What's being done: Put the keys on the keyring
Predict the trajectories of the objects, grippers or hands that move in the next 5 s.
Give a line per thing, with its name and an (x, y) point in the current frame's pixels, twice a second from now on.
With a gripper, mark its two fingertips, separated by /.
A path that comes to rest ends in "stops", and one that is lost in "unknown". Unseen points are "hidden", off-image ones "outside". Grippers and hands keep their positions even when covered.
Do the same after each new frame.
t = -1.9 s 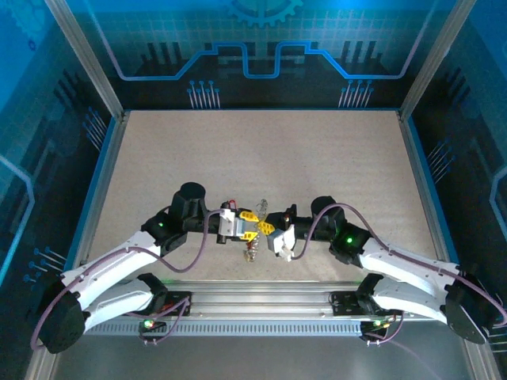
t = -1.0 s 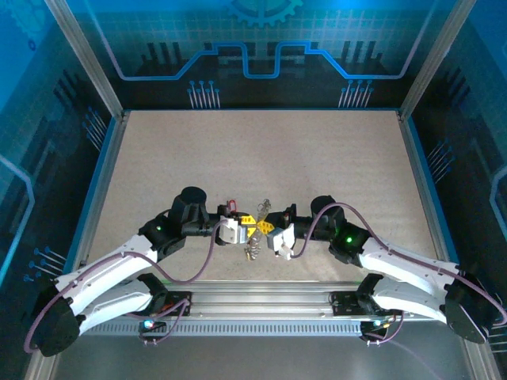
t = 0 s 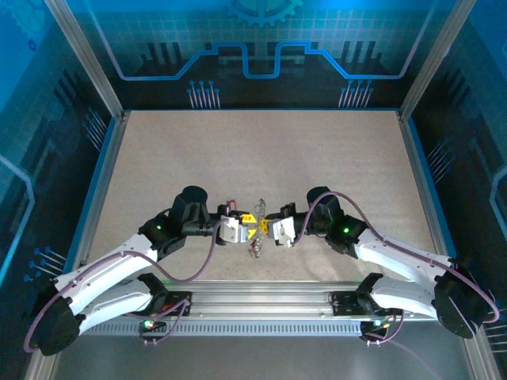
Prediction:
large metal keyring with small rings and keys: (257, 228) (257, 228) (259, 229) (262, 224) (265, 222) (266, 222) (269, 221) (270, 220) (269, 224) stops
robot's left gripper: (255, 222)/(255, 230) (257, 221)/(256, 229) (258, 222)/(258, 222) (261, 215)/(261, 215) (264, 216)/(264, 216) (269, 216)/(269, 216) (268, 212)/(269, 218) (263, 216)/(263, 223) (262, 215)/(263, 225) (266, 216)/(266, 221) (266, 221)/(266, 221)
robot's right gripper: (260, 225)/(260, 224) (259, 224)/(259, 223) (261, 222)/(261, 221) (265, 215)/(266, 210) (273, 216)/(274, 210) (272, 217)/(272, 211) (272, 214)/(272, 214) (272, 213)/(272, 213) (271, 217)/(271, 216) stops

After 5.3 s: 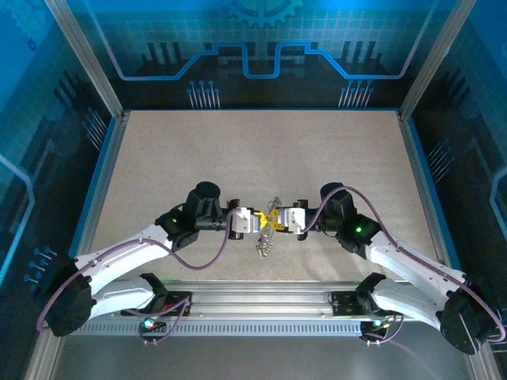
large metal keyring with small rings and keys: (269, 226) (251, 218) (220, 202) (196, 200) (191, 202) (190, 202) (191, 203) (191, 204) (191, 204) (192, 204) (199, 208)
robot's left gripper: (266, 221)/(266, 221) (259, 218)/(259, 218) (218, 194)/(219, 194) (185, 190)/(186, 190) (186, 192)/(186, 193) (186, 194)/(186, 194) (186, 194)/(186, 194) (186, 194)/(186, 194) (186, 194)/(186, 194) (187, 195)/(187, 195) (195, 199)/(195, 199)
robot's right gripper: (270, 221)/(270, 216) (273, 220)/(275, 203) (276, 173)/(297, 161) (232, 201)/(244, 196) (232, 217)/(237, 205) (231, 218)/(232, 208) (234, 223)/(235, 212) (230, 219)/(230, 205) (230, 217)/(230, 208) (230, 214)/(230, 212) (235, 217)/(235, 217)

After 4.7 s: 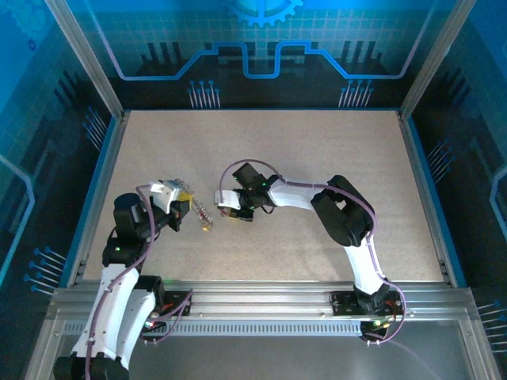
large metal keyring with small rings and keys: (194, 205) (202, 210) (231, 220) (241, 218) (245, 217) (245, 217) (246, 215) (246, 215) (247, 215) (247, 211) (245, 210)
key with red tag: (228, 209) (236, 219) (250, 212) (250, 218) (250, 219) (250, 217) (250, 213) (251, 213) (251, 212) stops
robot's left gripper: (190, 196)/(190, 196) (200, 201)/(200, 201) (227, 211)/(227, 212) (241, 213)/(241, 213) (243, 209)/(243, 209) (244, 209)/(244, 209) (245, 208)/(245, 208) (244, 208)/(244, 208) (245, 208)/(245, 208) (244, 204)/(244, 204) (244, 204)/(244, 204)
robot's right gripper: (230, 214)/(230, 213) (238, 214)/(238, 213) (252, 207)/(252, 206) (254, 215)/(254, 215) (254, 215)/(254, 215) (253, 212)/(253, 211) (251, 209)/(251, 208) (253, 208)/(253, 208) (254, 206)/(254, 206) (253, 207)/(253, 207) (250, 204)/(250, 204)

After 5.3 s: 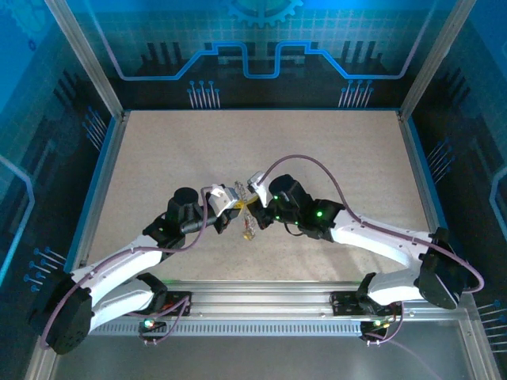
large metal keyring with small rings and keys: (245, 211) (246, 211) (246, 211) (246, 210) (246, 208) (242, 210) (239, 212) (237, 213) stops
key with red tag: (246, 210) (247, 209) (250, 208) (253, 209) (258, 209) (275, 220) (292, 232) (304, 240) (301, 235) stops
robot's left gripper: (243, 203)/(243, 204) (243, 203)/(243, 204) (244, 204)/(244, 204) (244, 202)/(244, 202) (244, 200)/(244, 200) (237, 200)/(237, 200) (235, 202)/(236, 202) (234, 205)/(234, 205) stops
robot's right gripper: (249, 204)/(250, 204) (251, 203)/(251, 203) (252, 202)/(253, 202) (256, 202)/(256, 201) (263, 202)/(263, 202) (300, 221)/(300, 221) (311, 235)/(312, 235) (307, 232)/(308, 232) (301, 227)/(301, 227) (296, 224)/(297, 224) (290, 221)/(296, 219)

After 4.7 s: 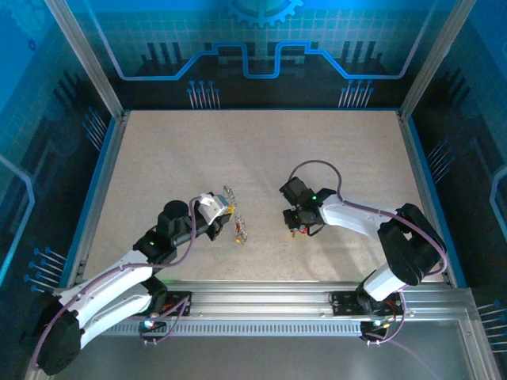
large metal keyring with small rings and keys: (235, 215) (234, 215) (234, 215) (234, 215) (234, 215) (236, 218) (240, 224) (241, 225) (241, 223) (242, 219) (242, 218)
key with red tag: (299, 231) (299, 231) (299, 231) (299, 231) (299, 231) (289, 226) (271, 220) (256, 218) (247, 217) stops
robot's left gripper: (233, 207)/(233, 207) (232, 207)/(232, 208) (232, 207)/(232, 207) (232, 207)/(232, 207) (232, 207)/(232, 207) (233, 209)/(233, 209) (238, 217)/(238, 217) (239, 217)/(239, 218) (239, 215)/(240, 215) stops
robot's right gripper: (292, 222)/(297, 221) (290, 222)/(297, 220) (291, 221)/(292, 220) (290, 221)/(294, 220) (290, 222)/(293, 221) (292, 222)/(292, 222) (270, 214)/(270, 214) (253, 215)/(254, 215) (245, 214)/(245, 214) (246, 211)/(246, 211) (246, 208)/(246, 208)

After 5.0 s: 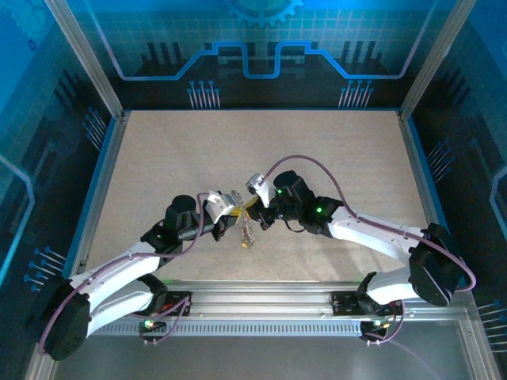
key with red tag: (243, 215) (242, 215) (243, 215) (242, 215) (242, 215) (242, 215) (242, 215) (242, 215) (246, 213) (248, 219) (249, 224)
robot's left gripper: (241, 211)/(241, 212) (241, 210)/(241, 210) (241, 210)/(241, 210) (241, 210)/(241, 210) (241, 210)/(241, 210) (241, 210)/(241, 210) (240, 211)/(240, 211) (238, 211)/(238, 211) (238, 209)/(238, 209) (241, 208)/(241, 209) (249, 218)/(249, 218)
robot's right gripper: (246, 208)/(246, 208) (246, 209)/(246, 209) (245, 206)/(245, 206) (245, 208)/(245, 207) (245, 208)/(245, 207) (246, 207)/(246, 206) (247, 207)/(247, 207) (246, 208)/(246, 207) (246, 208)/(247, 207) (257, 201)/(261, 196) (260, 219)/(261, 211)

